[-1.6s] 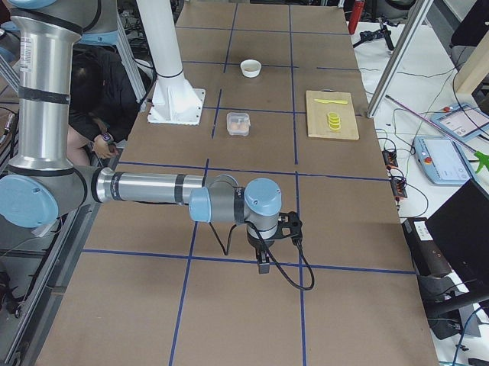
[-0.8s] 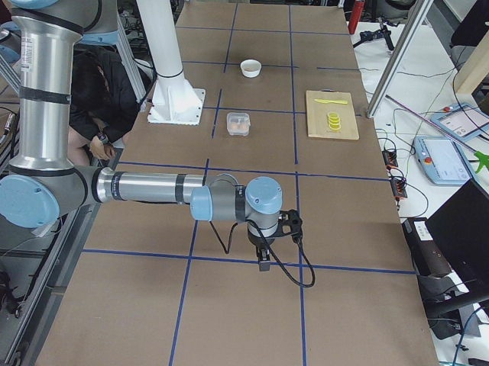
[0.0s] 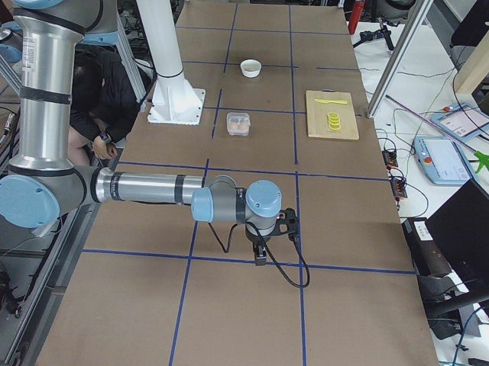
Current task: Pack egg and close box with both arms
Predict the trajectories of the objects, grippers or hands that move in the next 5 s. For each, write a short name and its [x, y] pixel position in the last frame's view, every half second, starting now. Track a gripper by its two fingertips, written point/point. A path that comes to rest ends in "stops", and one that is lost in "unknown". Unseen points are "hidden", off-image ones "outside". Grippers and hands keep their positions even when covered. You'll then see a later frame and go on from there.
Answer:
robot's left gripper: outside outside/[290, 3] [286, 25]/[278, 28] [268, 46]/[261, 50] [256, 60]/[251, 64] [253, 64]/[248, 68] [251, 67]/[247, 71] [251, 69]/[246, 74] [251, 71]/[247, 75] [251, 72]/[248, 75] [261, 63]/[257, 66]

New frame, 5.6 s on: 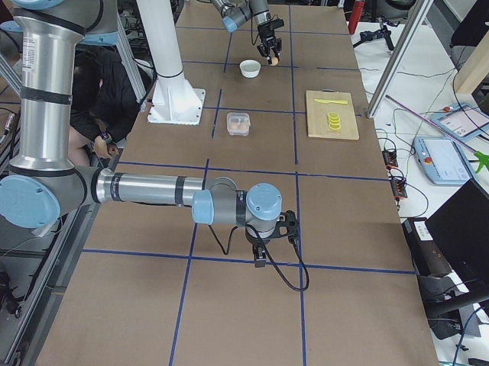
brown egg: [274, 61] [261, 78] [248, 96] [239, 110] [237, 115] stops
robot's left gripper: [276, 63]/[270, 65] [274, 74]/[266, 76] [253, 99]/[245, 101] [242, 112]/[234, 114] [242, 116]/[234, 118] [245, 112]/[229, 117] [254, 108]/[237, 113] [271, 91]/[256, 96] [294, 53]/[282, 61] [298, 18]/[293, 27] outside/[287, 4]
robot's right gripper: [255, 234]/[257, 260] [255, 234]/[257, 261] [254, 234]/[257, 261] [254, 235]/[257, 261] [254, 235]/[257, 261] [255, 234]/[257, 261] [254, 235]/[257, 262] [253, 237]/[256, 263] [256, 235]/[259, 261] [271, 225]/[272, 252] [283, 217]/[284, 243]

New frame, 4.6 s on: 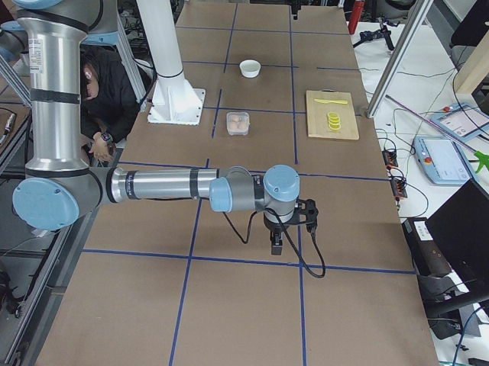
robot's left gripper: [297, 11]/[294, 20] outside outside stops
robot's right gripper: [275, 222]/[276, 249] [283, 216]/[284, 243] [285, 202]/[289, 227] [281, 182]/[287, 205] [270, 170]/[272, 182] [249, 148]/[249, 148] [239, 125]/[239, 125] [244, 111]/[244, 112] [254, 126]/[254, 128] [262, 162]/[263, 164] [273, 211]/[276, 220]

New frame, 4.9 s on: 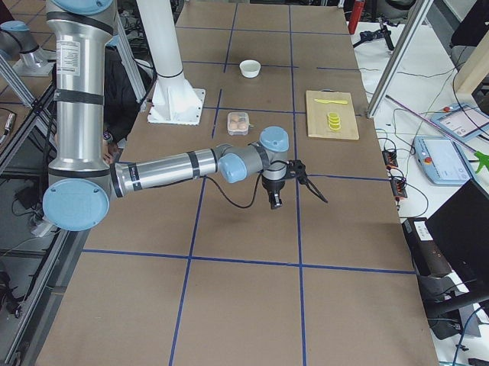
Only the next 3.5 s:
robot's right gripper: [271, 202]/[273, 208] [272, 224]/[278, 247] [259, 242]/[262, 269] [254, 248]/[256, 274] stops

